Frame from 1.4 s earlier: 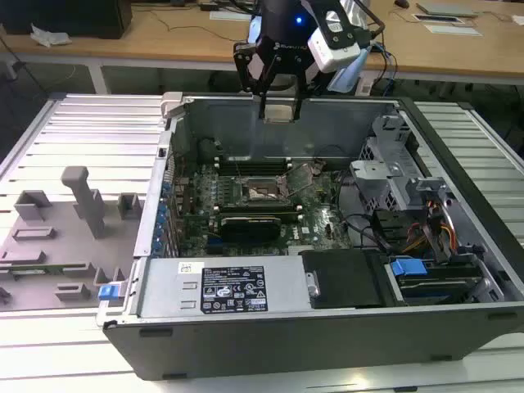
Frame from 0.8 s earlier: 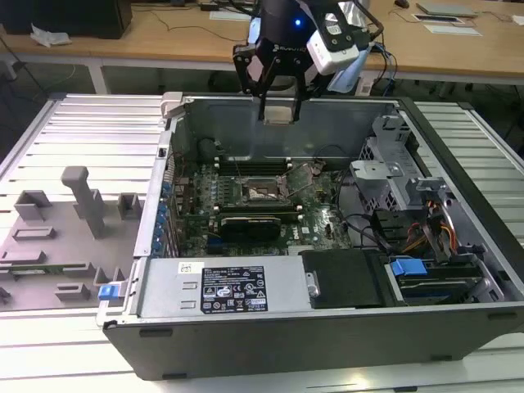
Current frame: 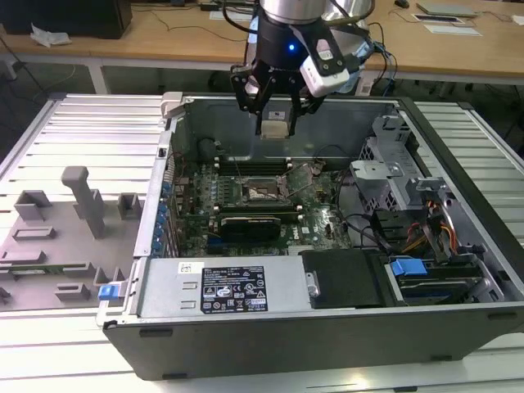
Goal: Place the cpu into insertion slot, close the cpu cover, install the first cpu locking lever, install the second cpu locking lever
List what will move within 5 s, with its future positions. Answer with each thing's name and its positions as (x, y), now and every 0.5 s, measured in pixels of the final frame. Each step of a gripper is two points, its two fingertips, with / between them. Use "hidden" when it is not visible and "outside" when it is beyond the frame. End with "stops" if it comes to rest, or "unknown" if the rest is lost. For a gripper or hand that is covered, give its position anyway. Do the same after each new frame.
silver square CPU: (274, 130) (274, 136) (273, 142) (272, 149) (271, 154) (271, 159) (269, 164) (267, 170) stops
gripper: (289, 133)/(261, 132) (287, 141)/(260, 140) (287, 146)/(260, 145) (286, 152)/(259, 151) (285, 157)/(259, 156) (284, 162)/(258, 162) (282, 167)/(257, 167) (280, 173)/(255, 173) (279, 176)/(254, 175) stops

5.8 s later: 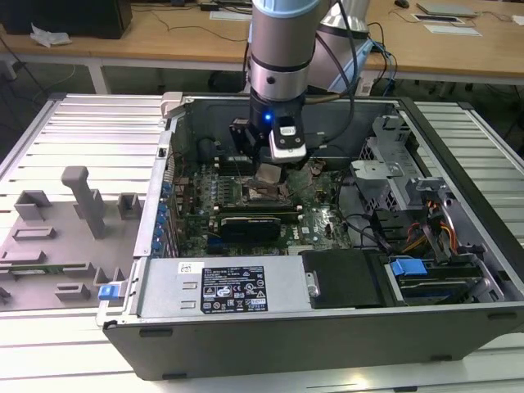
gripper: (281, 181)/(258, 174) (282, 182)/(259, 174) (282, 185)/(261, 174) (282, 187)/(264, 174) (282, 189)/(265, 175) (281, 191)/(267, 175) (281, 192)/(269, 176) (280, 193)/(270, 176) (279, 194)/(272, 177) stops

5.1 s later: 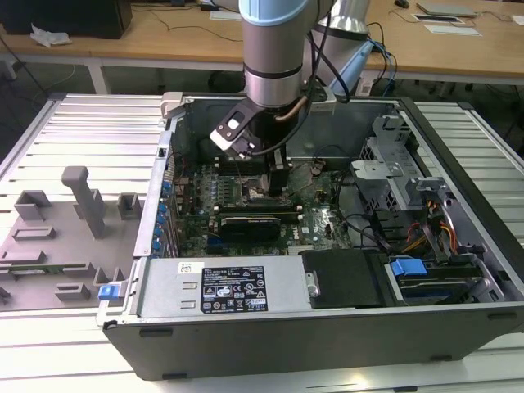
silver square CPU: (273, 183) (269, 183) (266, 183) (264, 183) (264, 185) stops
gripper: (275, 195)/(271, 178) (273, 193)/(269, 175) (269, 193)/(266, 175) (265, 195)/(263, 178) (264, 195)/(262, 178) (264, 198)/(262, 181) stops

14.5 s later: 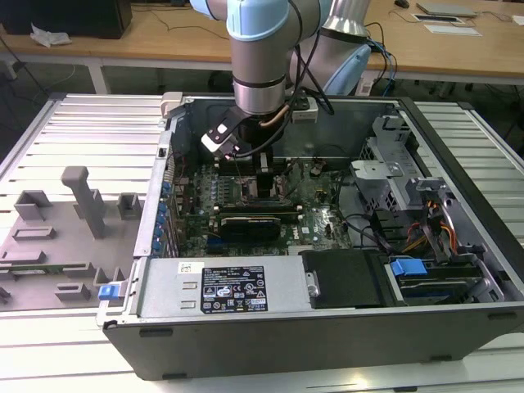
gripper: (264, 197)/(262, 182) (264, 194)/(262, 178) (264, 193)/(262, 178) (264, 187)/(263, 184) (263, 185)/(263, 185) (263, 188)/(263, 188) (263, 189)/(263, 189) (263, 189)/(263, 188) (264, 183)/(264, 183) (265, 174)/(265, 173) (267, 163)/(267, 162)

